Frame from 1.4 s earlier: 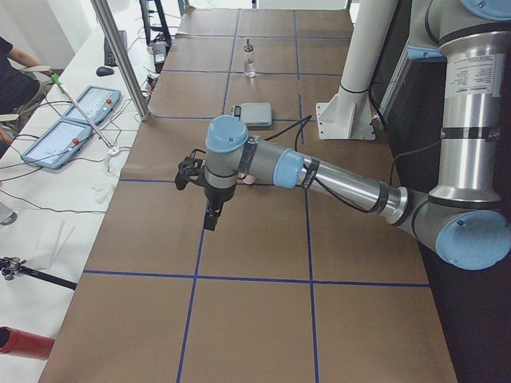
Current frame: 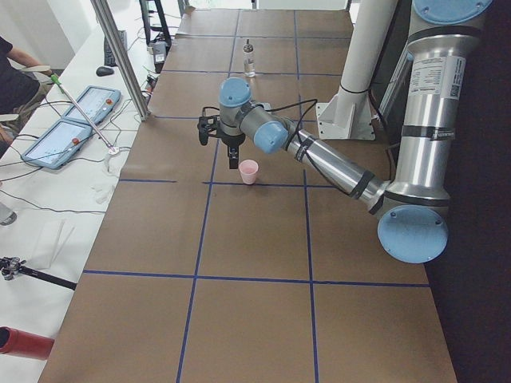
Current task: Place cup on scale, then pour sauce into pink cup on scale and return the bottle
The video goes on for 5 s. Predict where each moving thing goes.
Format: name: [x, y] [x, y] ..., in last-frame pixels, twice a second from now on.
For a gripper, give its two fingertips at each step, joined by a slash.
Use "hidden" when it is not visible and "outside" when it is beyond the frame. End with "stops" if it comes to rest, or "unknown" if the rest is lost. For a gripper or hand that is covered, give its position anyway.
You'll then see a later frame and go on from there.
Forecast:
pink cup: [249, 172] [249, 172] [249, 172] [249, 172] [249, 172] [249, 172] [248, 149] [246, 126] [245, 103] stops
robot's left gripper: [233, 167]/[232, 145] [247, 171]/[242, 152] [249, 182]/[244, 164] [251, 184]/[246, 167] [252, 186]/[247, 170] [251, 180]/[248, 173] [252, 171]/[251, 171] [252, 139]/[252, 138] [249, 110]/[248, 109] [250, 97]/[250, 96] [254, 103]/[253, 103]

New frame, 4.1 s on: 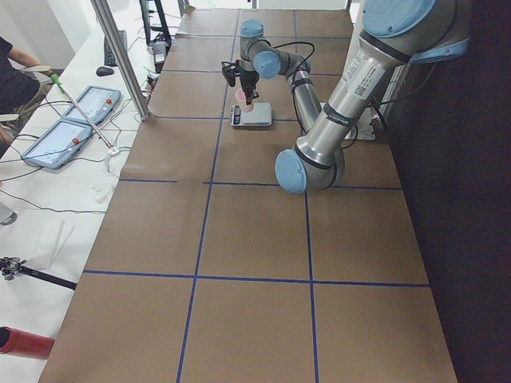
robot's left gripper: [249, 107]/[248, 106] [251, 97]/[250, 97] [254, 104]/[254, 103] [256, 107]/[255, 106] [258, 107]/[254, 100] [263, 97]/[256, 83] [254, 101]/[249, 86] [245, 113]/[243, 97] [237, 138]/[242, 123] [230, 175]/[241, 160] [224, 218]/[237, 201]
robot's right gripper: [250, 2]/outside [248, 3]/outside [248, 3]/outside [248, 4]/outside [248, 3]/outside outside [262, 2]/outside [268, 28]/[270, 22] [268, 43]/[269, 36] [261, 48]/[262, 40] [258, 54]/[258, 46]

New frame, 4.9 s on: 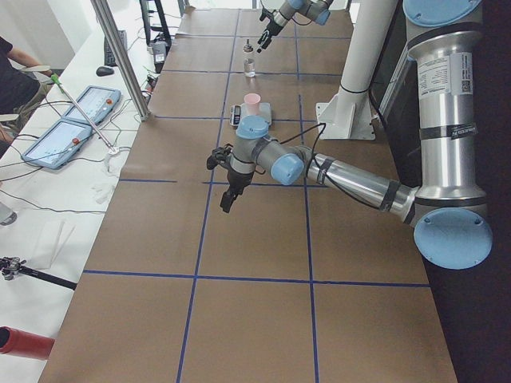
clear glass sauce bottle: [249, 60] [249, 60] [249, 60] [249, 60] [249, 60] [249, 60] [247, 56] [243, 50] [240, 45] [234, 45] [233, 50]
robot's left gripper: [226, 212]/[239, 195] [220, 228]/[234, 211] [219, 229]/[233, 213] [220, 235]/[235, 218] [220, 236]/[235, 219] [220, 235]/[235, 218] [220, 234]/[234, 217] [219, 233]/[233, 216] [220, 236]/[234, 219] [226, 241]/[240, 223] [222, 249]/[235, 228]
robot's right gripper: [258, 53]/[259, 44] [258, 59]/[258, 50] [255, 64]/[255, 54] [254, 67]/[253, 57] [252, 69]/[251, 59] [251, 68]/[250, 59] [249, 68]/[248, 60] [244, 64]/[243, 58] [239, 54]/[237, 46] [232, 54]/[230, 44] [232, 58]/[229, 46]

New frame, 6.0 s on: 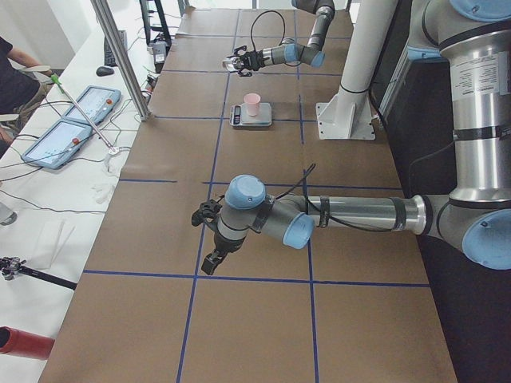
robot's left gripper: [210, 271]/[230, 252] [210, 271]/[229, 251] [208, 271]/[228, 251] [209, 271]/[228, 251] [209, 273]/[228, 252] [208, 272]/[227, 252] [208, 270]/[227, 250] [207, 269]/[226, 249] [204, 265]/[224, 246] [202, 263]/[222, 243] [201, 262]/[221, 243]

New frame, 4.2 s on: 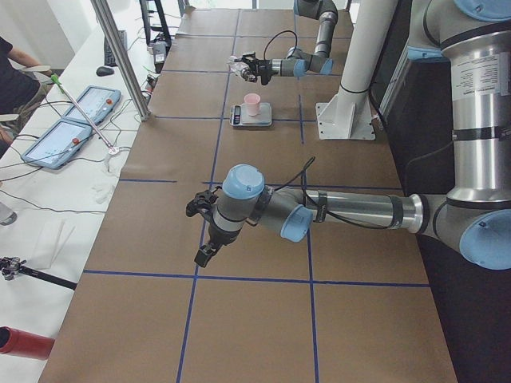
clear glass sauce bottle: [240, 68] [239, 65] [237, 63] [236, 60] [236, 57] [236, 54] [239, 55] [242, 56] [246, 57] stops
robot's left gripper: [203, 264]/[223, 245] [201, 263]/[222, 243] [201, 262]/[221, 243] [199, 260]/[219, 241] [197, 254]/[218, 235] stops
robot's right gripper: [236, 73]/[234, 62] [237, 75]/[235, 62] [237, 76]/[236, 64] [233, 70]/[233, 61] [230, 63]/[232, 57] [232, 61]/[235, 55] [239, 62]/[242, 55] [242, 64]/[245, 56] stops

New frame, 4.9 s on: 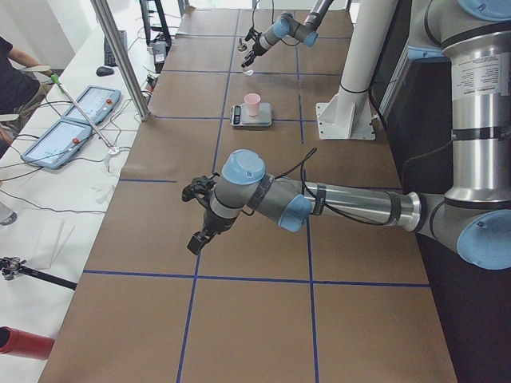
robot's left gripper: [195, 252]/[217, 234] [195, 251]/[216, 233] [194, 250]/[215, 232] [194, 250]/[215, 232] [194, 250]/[215, 232] [194, 250]/[215, 232] [194, 249]/[215, 232] [196, 247]/[217, 229] [196, 244]/[218, 227] [198, 246]/[219, 228] [210, 254]/[228, 233]
robot's right gripper: [243, 67]/[246, 60] [243, 67]/[246, 60] [244, 68]/[247, 61] [245, 68]/[249, 58] [250, 70]/[254, 60] [264, 68]/[267, 58] [273, 62]/[276, 52] [270, 39]/[273, 29] [256, 15]/[256, 6] outside [247, 1]/outside

